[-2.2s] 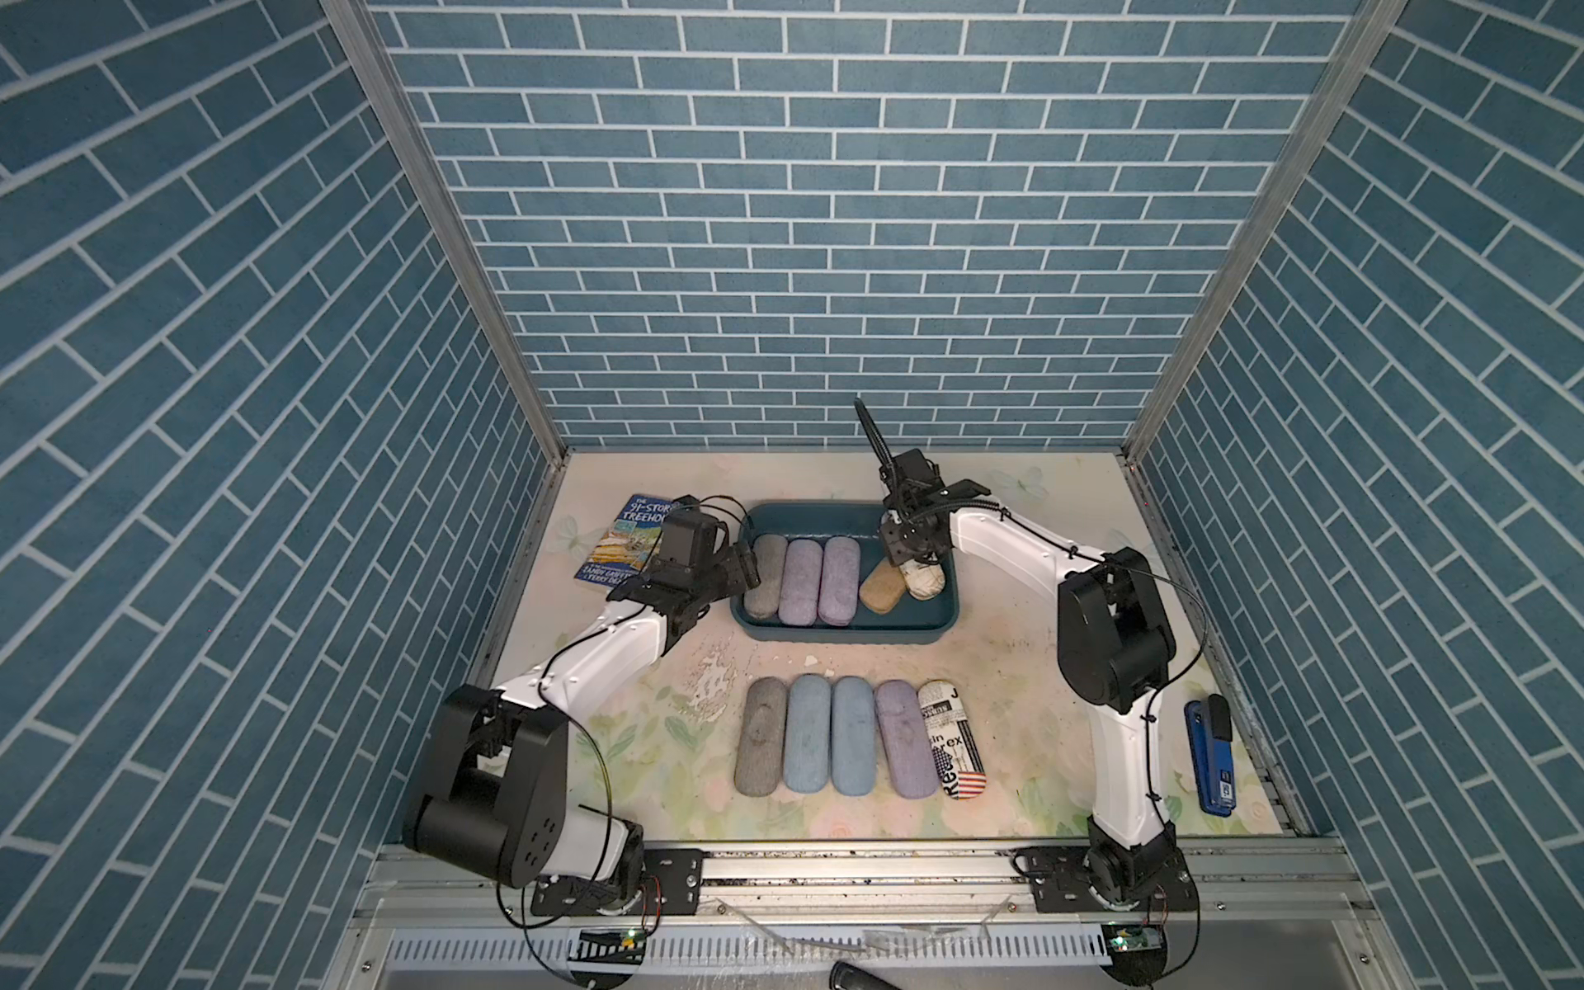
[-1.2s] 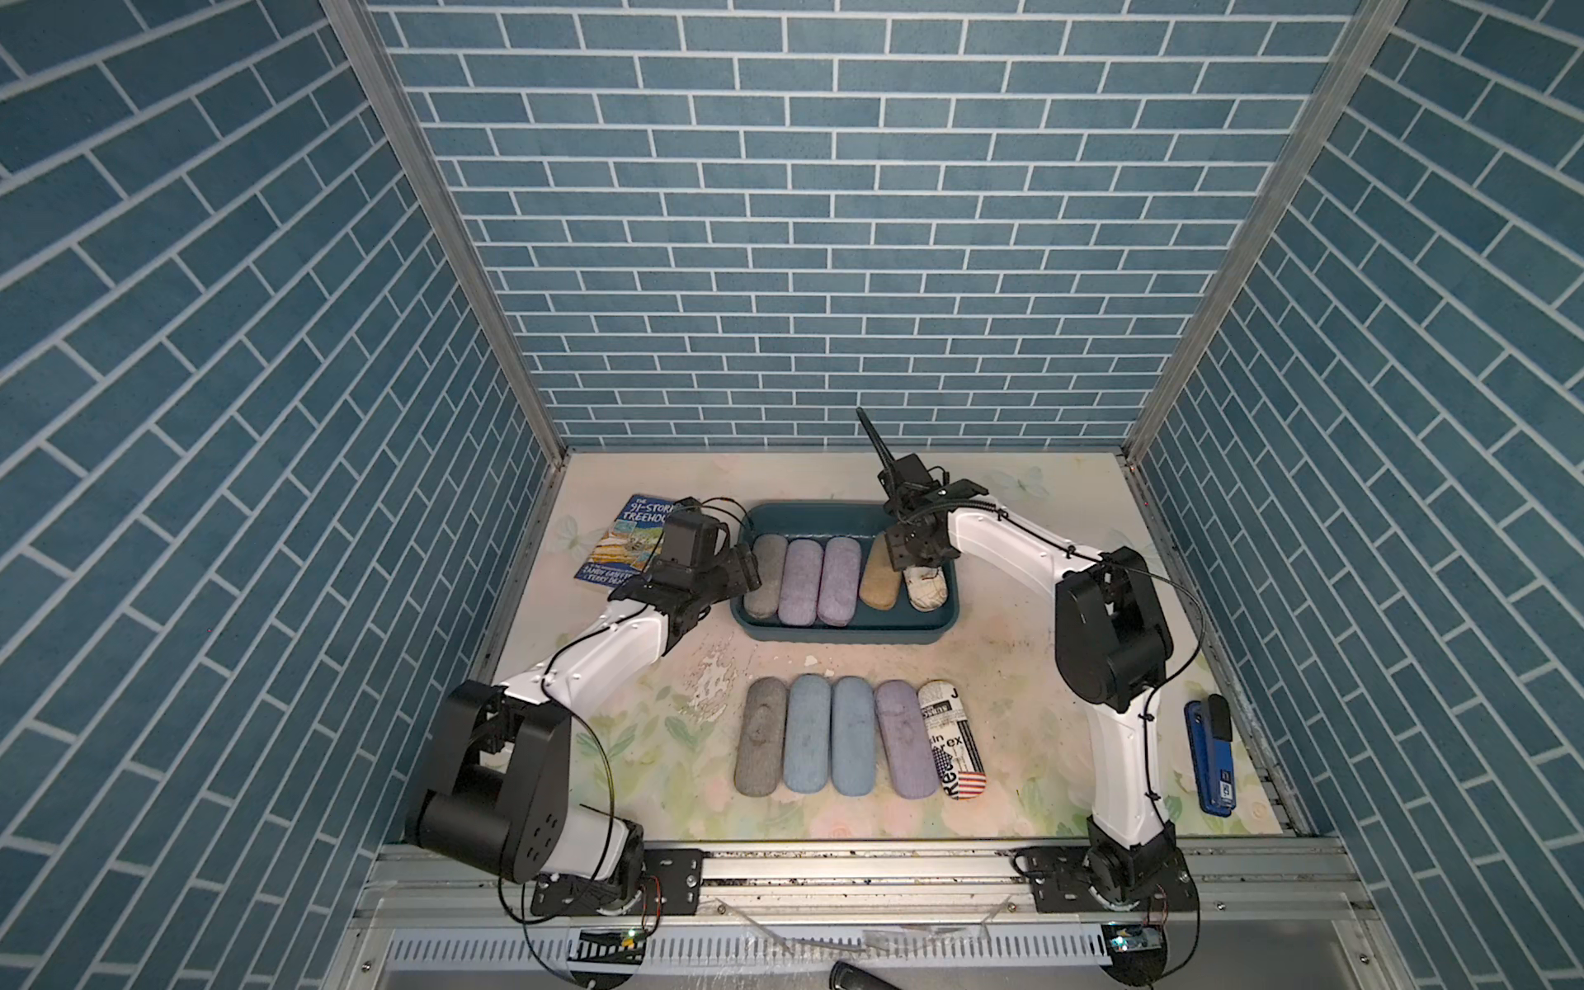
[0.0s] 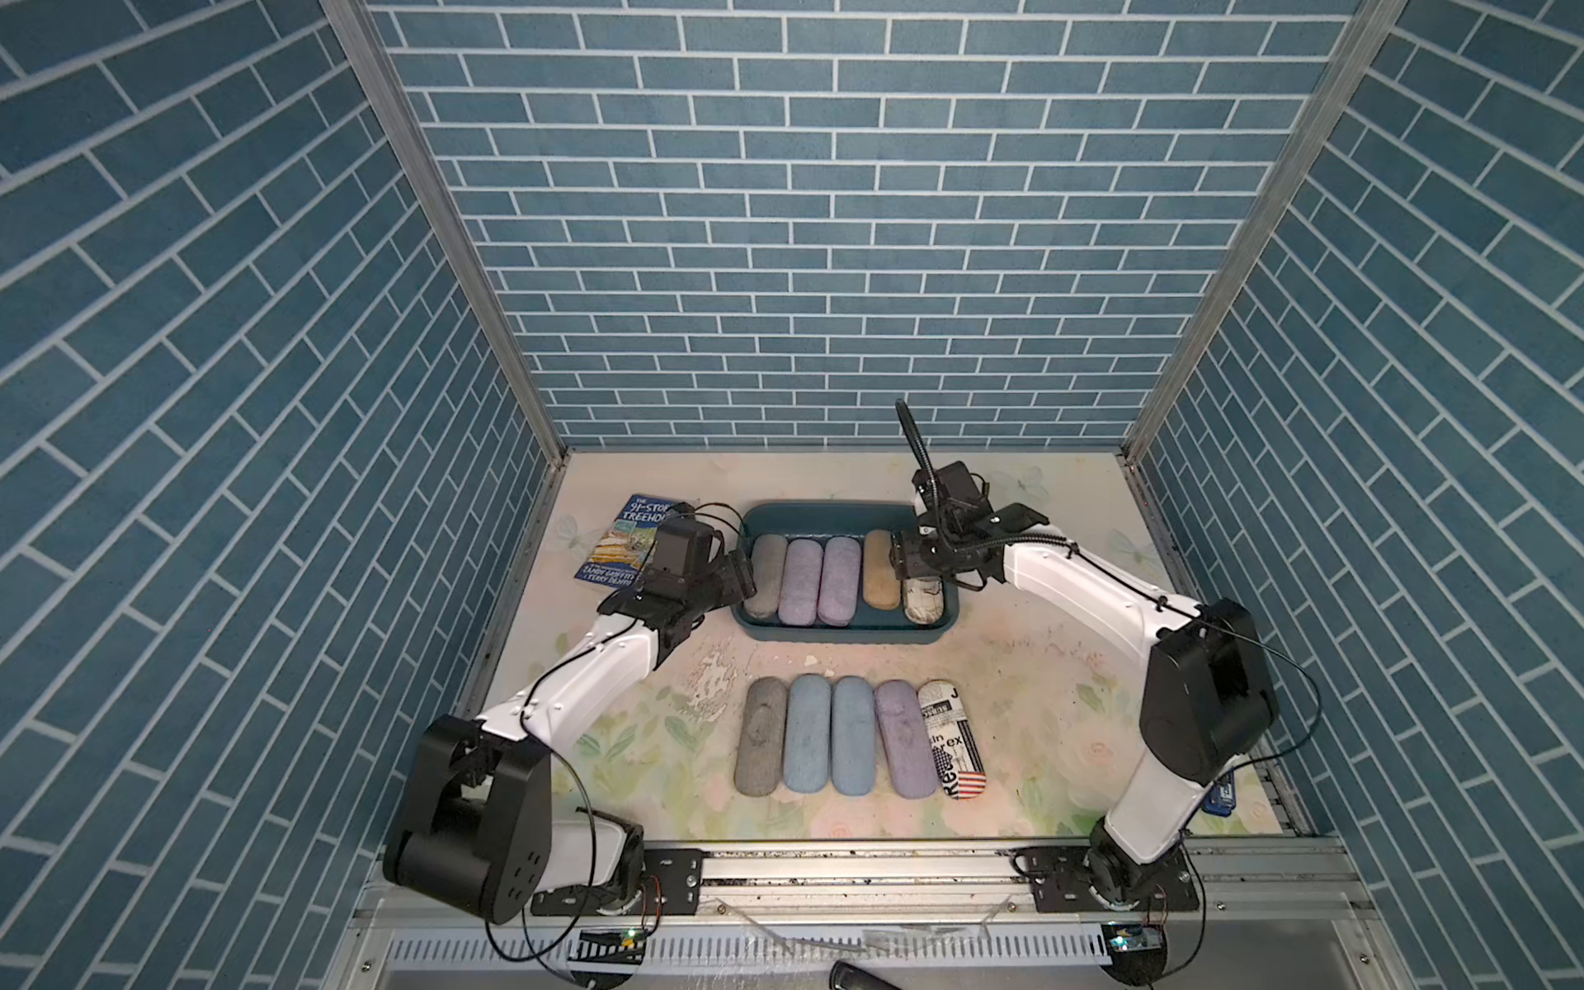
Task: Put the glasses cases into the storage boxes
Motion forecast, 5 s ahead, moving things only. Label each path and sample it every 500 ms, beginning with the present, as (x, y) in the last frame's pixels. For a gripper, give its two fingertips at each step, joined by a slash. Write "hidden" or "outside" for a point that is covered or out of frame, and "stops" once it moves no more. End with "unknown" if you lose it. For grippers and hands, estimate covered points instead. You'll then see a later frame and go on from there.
grey glasses case: (760, 735) (760, 735) (760, 735) (760, 735) (757, 735) (755, 695) (771, 605) (775, 575) stops
robot's left gripper: (708, 579)/(752, 566) (725, 664)/(778, 662) (730, 703)/(784, 707) (738, 711)/(788, 717) (744, 724)/(788, 729) (740, 696)/(782, 701) (757, 584)/(798, 587) (757, 549)/(797, 552) (744, 554)/(783, 558) (745, 542)/(789, 545) (746, 555)/(798, 551)
robot's right gripper: (890, 559)/(931, 554) (906, 582)/(947, 577) (902, 570)/(943, 567) (905, 579)/(946, 576) (904, 577)/(944, 574) (906, 578)/(946, 576) stops

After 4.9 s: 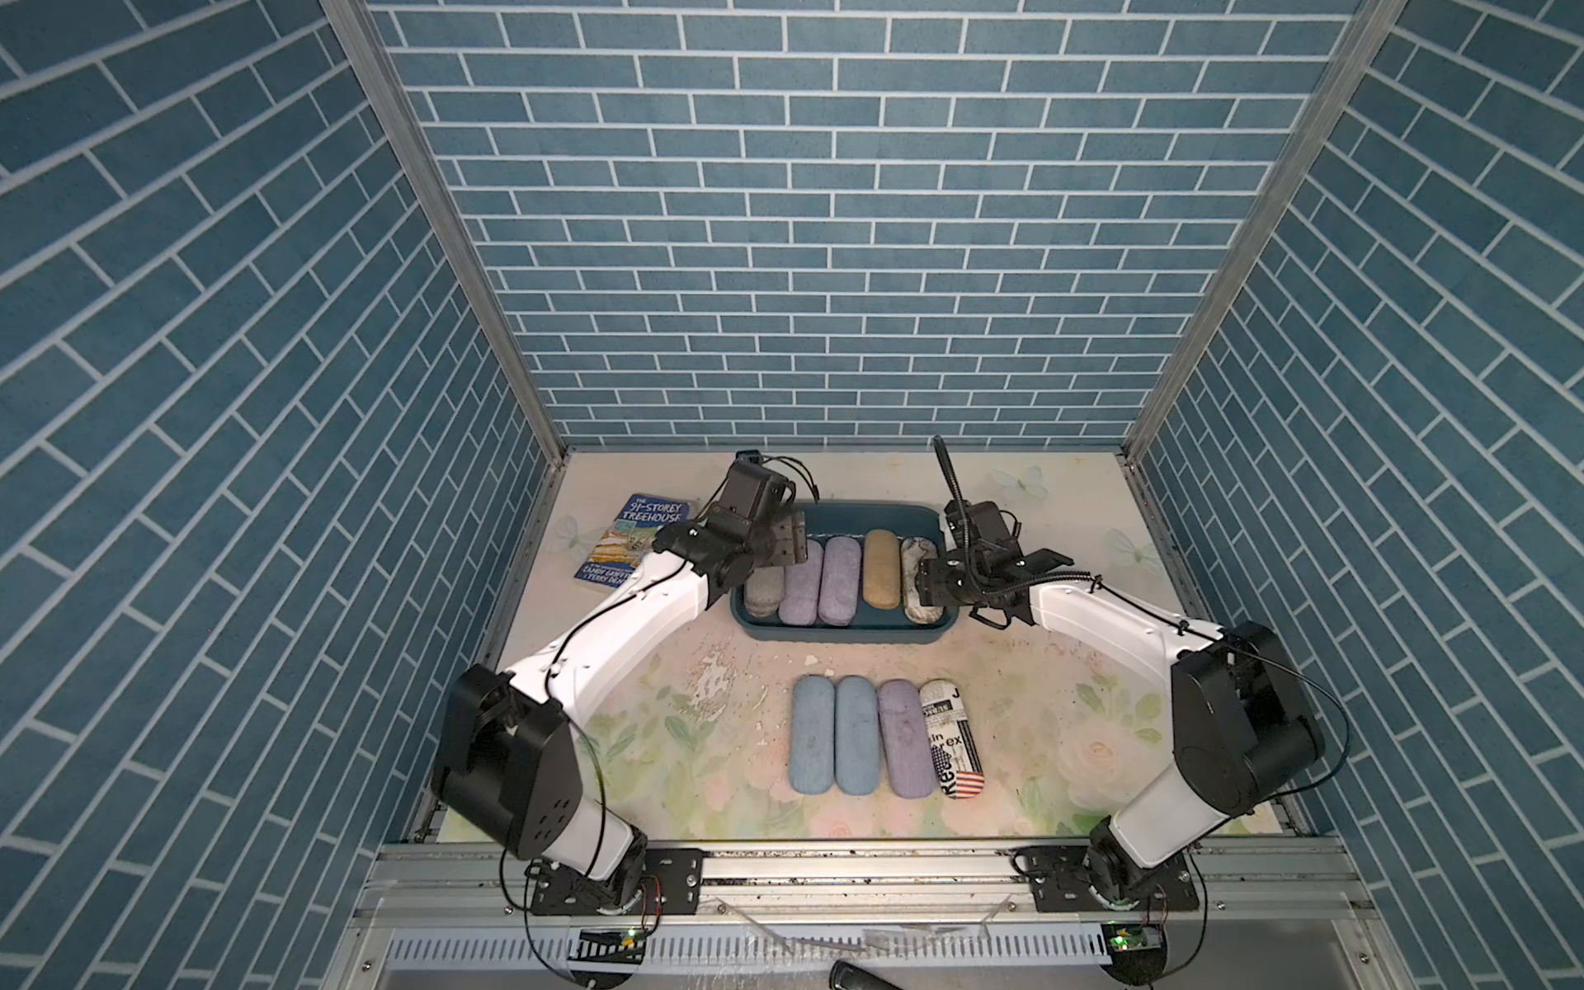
light blue glasses case: (812, 733) (812, 733) (812, 733) (811, 733) (810, 735) (807, 720) (803, 695) (797, 633) (799, 580) (804, 569) (802, 567)
robot's left gripper: (747, 535)/(799, 532) (763, 641)/(818, 646) (778, 700)/(831, 709) (784, 712)/(836, 724) (783, 715)/(832, 726) (788, 714)/(828, 725) (786, 687)/(827, 700) (779, 603)/(820, 609) (794, 547)/(833, 550) (788, 548)/(824, 554) (780, 546)/(822, 554)

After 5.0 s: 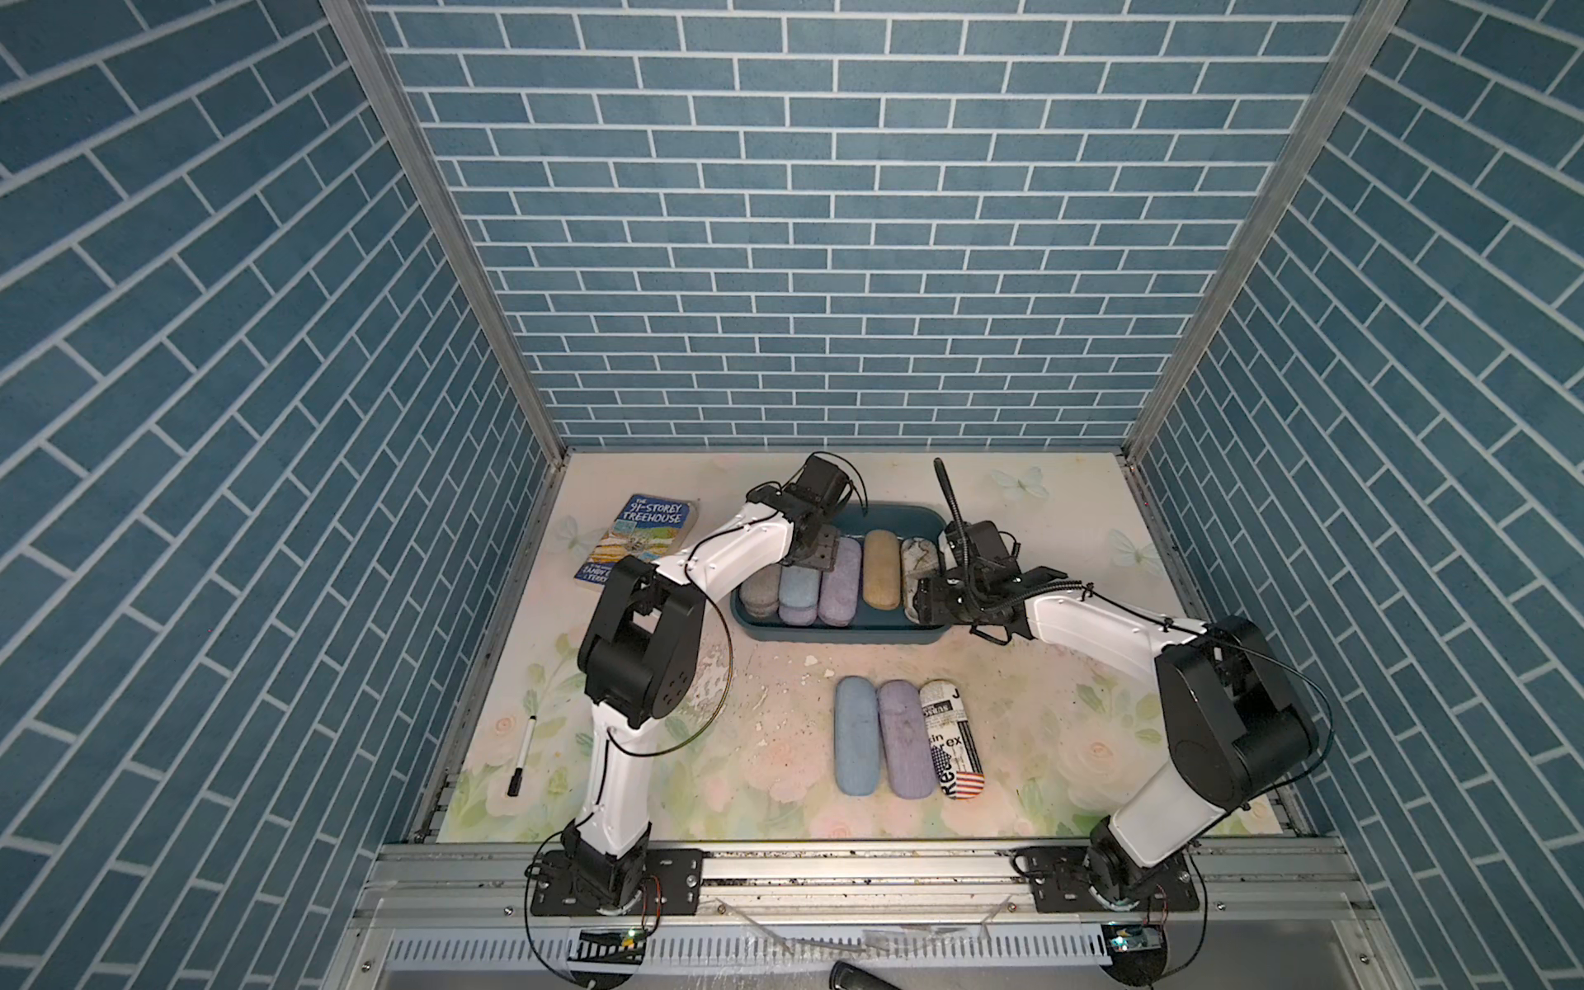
flag and newsprint glasses case: (953, 738) (953, 738) (953, 738) (953, 738) (953, 738) (953, 738) (954, 732) (938, 680) (886, 589) (854, 567) (846, 559)
robot's left gripper: (780, 546)/(822, 554) (780, 543)/(824, 551) (777, 530)/(827, 533) (773, 557)/(822, 557) (779, 554)/(828, 554) (780, 554)/(828, 555) (781, 553)/(829, 554) (761, 542)/(811, 541) (697, 553)/(748, 544) stops
robot's right gripper: (914, 602)/(952, 604) (921, 601)/(959, 602) (927, 633)/(967, 632) (930, 695)/(973, 689) (930, 721)/(974, 713) (924, 732)/(968, 723) (928, 734)/(966, 726) (914, 667)/(953, 659) (862, 582)/(898, 578) (834, 558)/(867, 559) (828, 547)/(860, 552)

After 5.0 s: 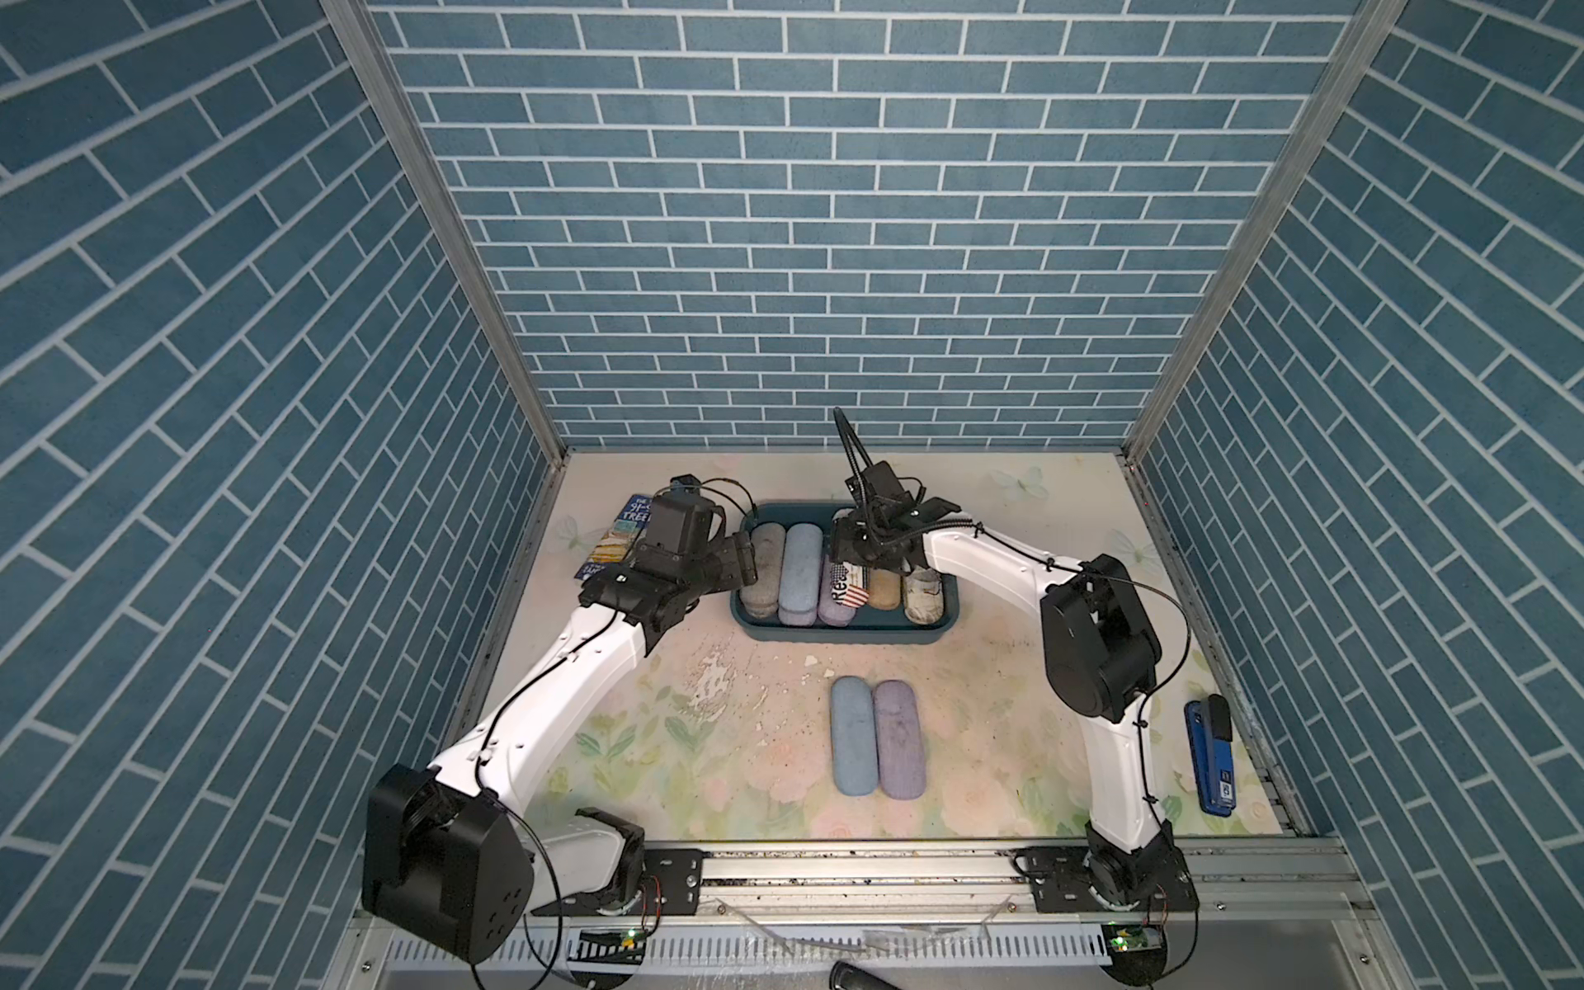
robot's right gripper: (828, 547)/(860, 552) (813, 548)/(847, 553) (820, 554)/(853, 558) (820, 552)/(856, 558) (817, 552)/(858, 559) (812, 554)/(853, 561) (821, 524)/(868, 530) (885, 580)/(934, 576) (897, 697)/(947, 683) (873, 723)/(921, 709) (875, 734)/(918, 722)

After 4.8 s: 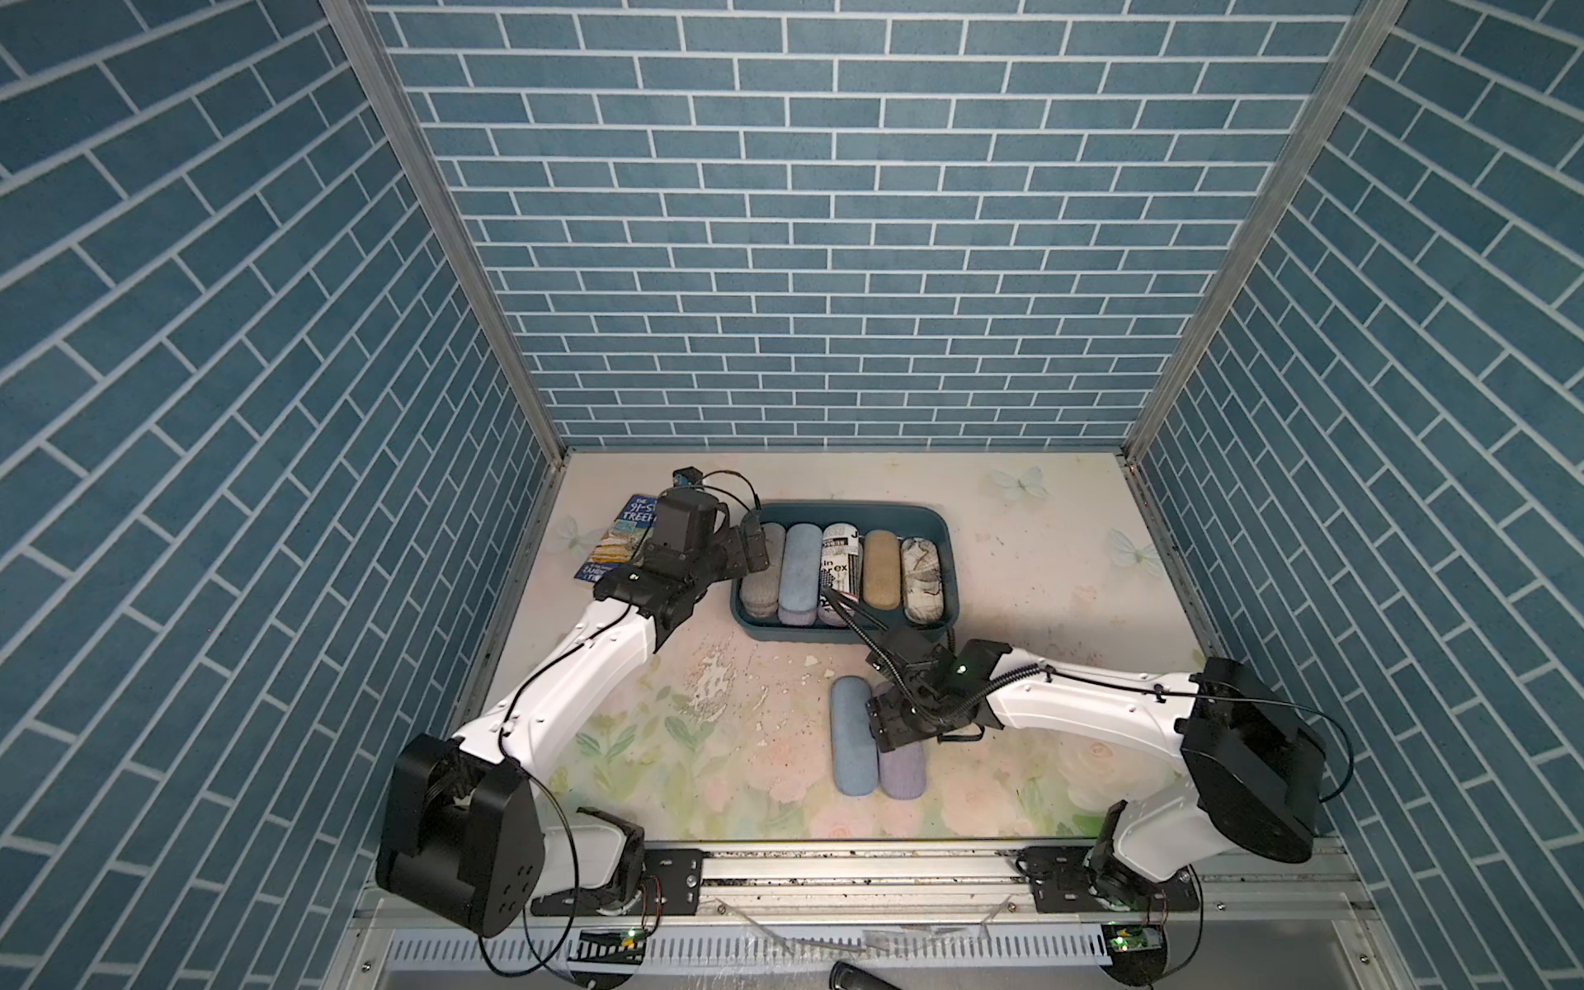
purple glasses case: (898, 738) (898, 738) (906, 729) (907, 683) (901, 598) (889, 567) stops
robot's right gripper: (873, 732)/(918, 719) (875, 732)/(918, 720) (883, 732)/(921, 722) (881, 674)/(920, 667) (874, 585)/(910, 585) (866, 549)/(900, 553) (862, 562)/(895, 566) (858, 558)/(897, 562) (871, 538)/(912, 541) (852, 668)/(892, 657) (836, 727)/(881, 709)

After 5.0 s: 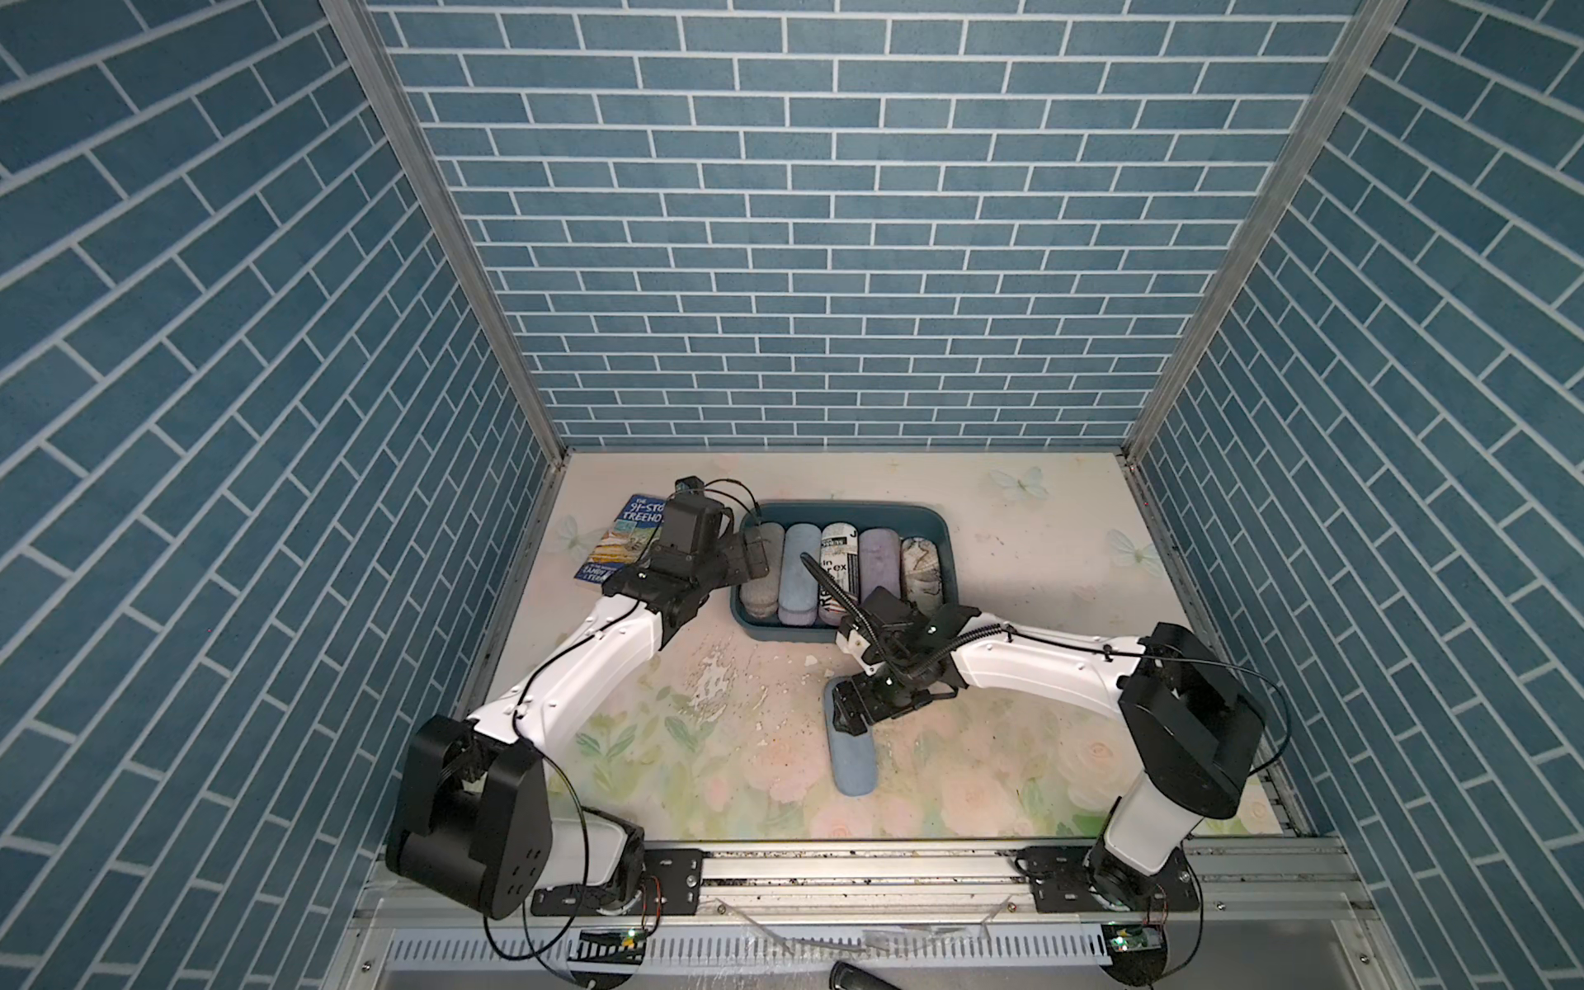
light blue glasses case: (849, 735) (846, 737) (845, 736) (848, 731) (860, 719) (898, 625) (918, 559) stops
robot's left gripper: (701, 555)/(760, 542) (698, 554)/(758, 541) (696, 555)/(756, 542) (695, 555)/(755, 542) (694, 558)/(754, 545) (691, 561)/(751, 548) (689, 563)/(749, 548) (690, 564)/(749, 550) (689, 565)/(748, 550) (649, 559)/(710, 540) (572, 584)/(639, 565)
robot's right gripper: (836, 727)/(881, 709) (821, 735)/(864, 714) (823, 737)/(858, 712) (826, 737)/(857, 714) (837, 721)/(868, 698) (874, 620)/(909, 607) (896, 545)/(932, 540) (905, 556)/(939, 553) (902, 552)/(945, 549) (922, 513)/(967, 511) (1021, 553)/(1069, 561)

